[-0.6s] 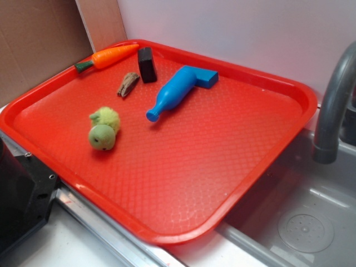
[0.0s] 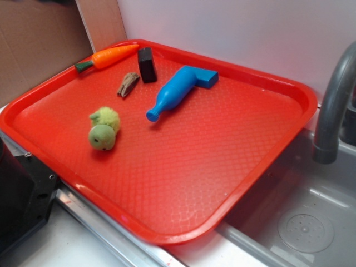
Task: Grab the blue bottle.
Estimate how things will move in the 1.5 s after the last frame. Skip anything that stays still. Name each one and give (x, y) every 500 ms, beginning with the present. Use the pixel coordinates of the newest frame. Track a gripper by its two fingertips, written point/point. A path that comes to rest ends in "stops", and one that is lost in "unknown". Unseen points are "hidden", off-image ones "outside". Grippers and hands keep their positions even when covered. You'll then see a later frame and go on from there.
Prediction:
robot's right gripper: outside/(49, 3) (102, 34)/(140, 36) (140, 57)/(177, 63) (165, 85)/(198, 96)

